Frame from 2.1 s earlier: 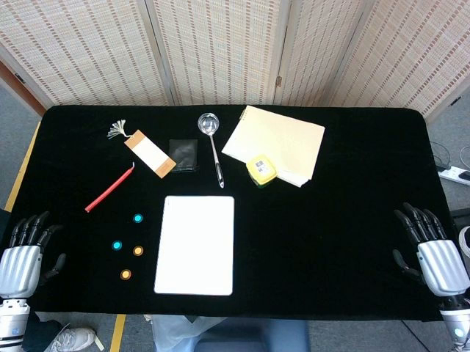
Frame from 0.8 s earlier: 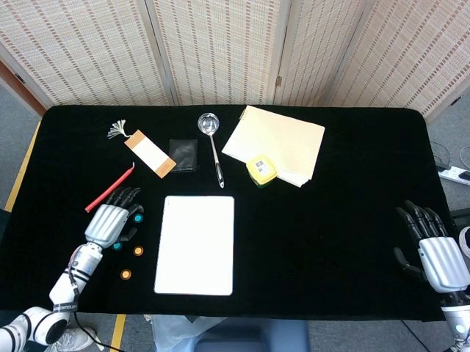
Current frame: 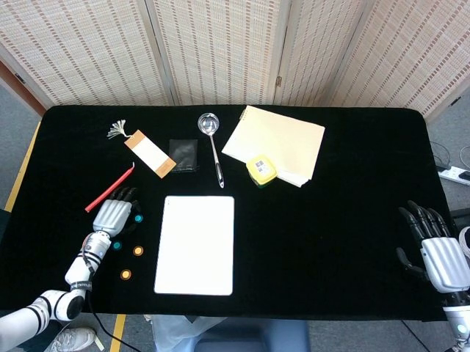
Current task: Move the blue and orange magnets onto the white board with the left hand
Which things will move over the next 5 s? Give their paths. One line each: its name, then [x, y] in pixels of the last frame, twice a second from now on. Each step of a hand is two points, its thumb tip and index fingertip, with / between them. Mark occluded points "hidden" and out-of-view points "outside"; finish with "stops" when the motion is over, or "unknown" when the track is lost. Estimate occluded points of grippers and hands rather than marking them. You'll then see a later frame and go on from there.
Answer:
blue round magnet: [138, 219] [138, 219] [138, 219] [143, 219] [163, 220] [178, 223] stops
blue round magnet: [117, 246] [117, 246] [117, 246] [117, 246] hidden [117, 246] hidden [117, 246] [118, 245] [119, 244] [131, 238]
left hand: [136, 224]/[140, 212] [136, 223]/[139, 213] [137, 223]/[139, 213] [141, 224]/[144, 214] [161, 224]/[165, 213] [166, 229]/[174, 211] [133, 239]/[137, 226] [120, 250]/[123, 237] [116, 251]/[119, 239] [117, 249]/[119, 238] [128, 243]/[131, 233]
right hand: [399, 249]/[399, 208] [400, 249]/[401, 208] [401, 250]/[403, 209] [403, 250]/[406, 209] [407, 251]/[410, 210] [407, 252]/[411, 210] [400, 250]/[402, 209] stops

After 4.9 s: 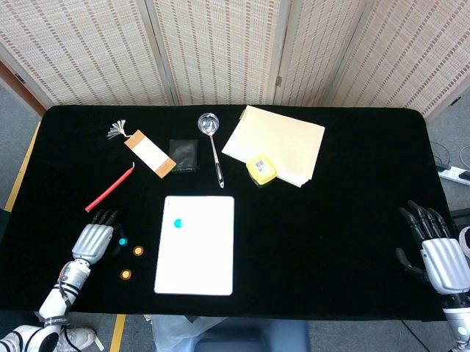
blue round magnet: [123, 241] [164, 226] [189, 223] [198, 225] stops
orange round magnet: [138, 251] [138, 251] hidden hidden [138, 251] hidden [138, 251] [138, 251] [139, 249] [156, 246] [170, 246]
left hand: [120, 246]/[123, 236] [161, 231]/[166, 220] [186, 228]/[191, 218] [194, 230]/[203, 215] [171, 233]/[178, 220] [147, 245]/[152, 234] [137, 256]/[141, 244] [137, 256]/[141, 245] [137, 255]/[141, 244] [155, 252]/[159, 241] [169, 252]/[175, 240]

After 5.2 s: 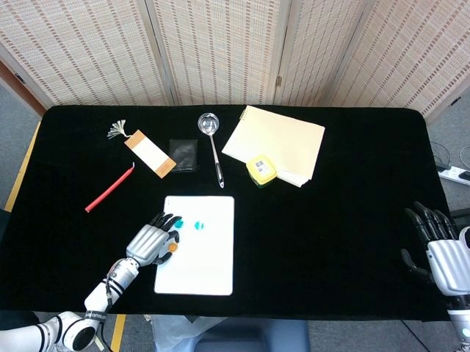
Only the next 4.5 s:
orange round magnet: hidden hidden [126, 274] [126, 274] [126, 274] [128, 273] [138, 265] [174, 252] [192, 248] [196, 248]
left hand: [171, 253]/[177, 241] [154, 256]/[162, 239] [132, 268]/[139, 253] [126, 277]/[131, 262] [124, 280]/[128, 268] [126, 278]/[130, 267] [136, 270]/[140, 259] [173, 258]/[178, 247] [190, 254]/[196, 244] [195, 254]/[207, 229]
right hand: [403, 249]/[405, 208] [398, 248]/[400, 207] [393, 248]/[394, 207] [391, 247]/[391, 206] [391, 247]/[391, 206] [392, 247]/[392, 206] [394, 247]/[395, 206] [398, 248]/[400, 207] [401, 248]/[403, 207] [402, 249]/[404, 208]

